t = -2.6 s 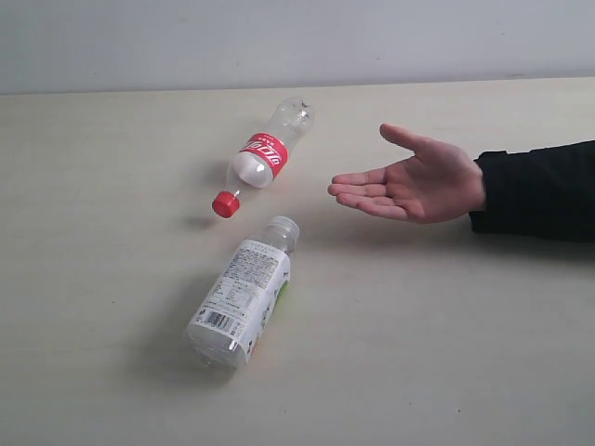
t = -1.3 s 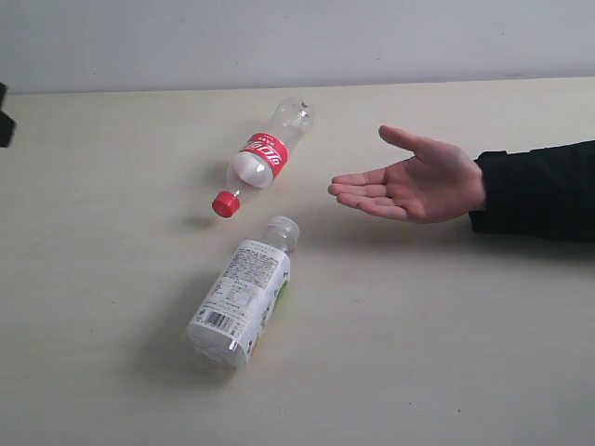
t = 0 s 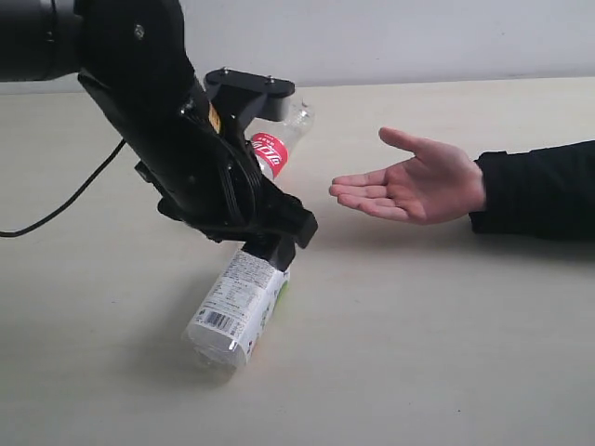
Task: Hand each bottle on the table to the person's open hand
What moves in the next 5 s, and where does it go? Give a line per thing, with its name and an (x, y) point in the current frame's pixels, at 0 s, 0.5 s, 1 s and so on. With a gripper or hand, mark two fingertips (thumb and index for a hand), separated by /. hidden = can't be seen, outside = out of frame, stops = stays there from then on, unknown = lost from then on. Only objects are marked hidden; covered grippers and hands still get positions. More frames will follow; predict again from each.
clear bottle with white label: (244, 291) (244, 291) (244, 292) (239, 285) (307, 225) (411, 166) (438, 157) (421, 169) (424, 180) (418, 180) (423, 177)
person's hand: (381, 133)/(333, 180) (380, 134)/(334, 182) (379, 135)/(334, 183) (379, 137)/(334, 183) (380, 138)/(334, 184) (381, 138)/(334, 182) (382, 138)/(337, 179) (384, 140)/(339, 180) (387, 145)/(342, 184) stops
robot's left gripper: (225, 237)/(286, 265) (216, 272)/(276, 304) (217, 289)/(273, 320) (215, 290)/(263, 318) (261, 228)/(325, 239) (383, 182)/(453, 170) (393, 182)/(461, 170) (390, 181)/(455, 171) (391, 198)/(451, 188) (387, 196)/(446, 185) (398, 188)/(457, 175)

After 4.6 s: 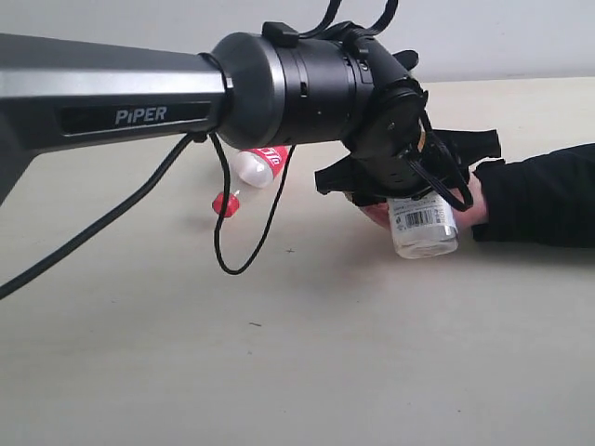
robot's left gripper: (388, 195)/(446, 183) (398, 188)/(457, 176) (390, 193)/(448, 183) (383, 193)/(453, 185) (378, 194)/(455, 186) (383, 152)/(456, 144) (366, 106)/(367, 106) (271, 169)/(271, 170) (57, 67)/(58, 68) (17, 234)/(17, 236) (68, 285)/(68, 286)

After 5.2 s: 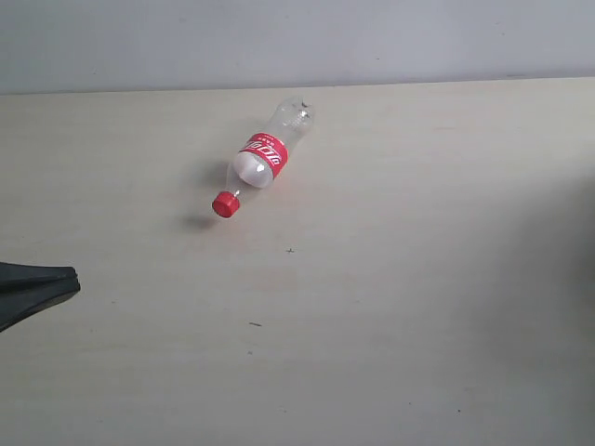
person's hand: outside outside outside (494, 1)/(446, 46) (444, 60)/(393, 104) (386, 129)/(330, 172) (385, 127)/(328, 169) (384, 129)/(329, 170) (383, 132)/(330, 172) stops
robot's left gripper: (73, 284)/(74, 285) (73, 280)/(73, 281) (72, 279)/(73, 280) (72, 279)/(73, 280) (72, 279)/(73, 280) (62, 230)/(63, 231) (232, 130)/(232, 130) (271, 138)/(272, 139) (266, 132)/(308, 145) (246, 131)/(301, 149) (246, 152)/(296, 172)

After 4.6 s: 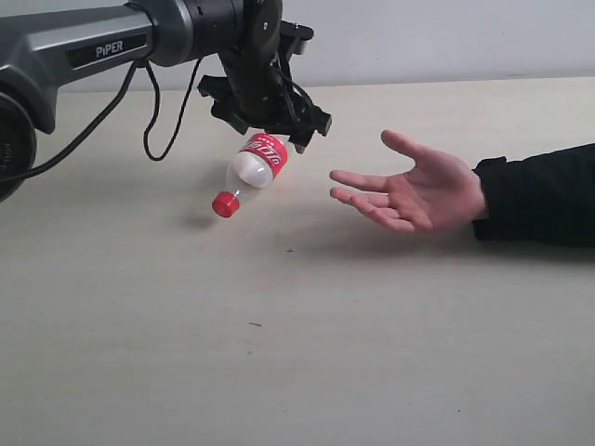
cola bottle with red cap and label: (266, 154) (270, 155) (260, 125) (258, 89) (315, 106) (410, 159) (427, 175) (424, 182) (423, 194) (422, 204) (423, 205)
person's hand: (384, 134)/(331, 175) (383, 138)/(331, 176) (384, 137)/(331, 176) (385, 139)/(332, 175) (388, 143)/(333, 177) (391, 148)/(335, 181) (394, 154)/(341, 187) (397, 160)/(347, 192) (398, 165)/(349, 195) stops
robot's left gripper: (246, 131)/(300, 150) (247, 156)/(294, 174) (237, 123)/(276, 133) (207, 65)/(268, 77) (330, 109)/(394, 108) (395, 183)/(452, 172) (416, 205)/(467, 186) (406, 200)/(455, 181) (403, 220)/(450, 203) (405, 222)/(452, 205) (402, 222)/(455, 205)

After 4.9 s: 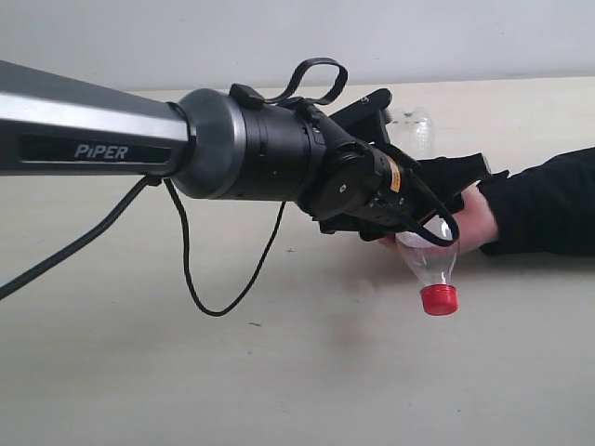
cola bottle with red cap and label: (422, 204) (424, 206) (427, 207) (428, 208) (427, 206) (436, 194) (486, 140) hidden hidden hidden hidden
person's hand: (397, 169)/(347, 194) (396, 169)/(346, 193) (396, 169)/(346, 191) (395, 169)/(346, 189) (393, 168)/(345, 186) (408, 156)/(359, 172) (476, 93)/(420, 114) outside outside outside outside
robot's left gripper: (402, 222)/(455, 205) (398, 223)/(460, 203) (398, 222)/(460, 202) (396, 208)/(462, 189) (397, 96)/(398, 95) (332, 95)/(333, 95) outside outside outside outside outside

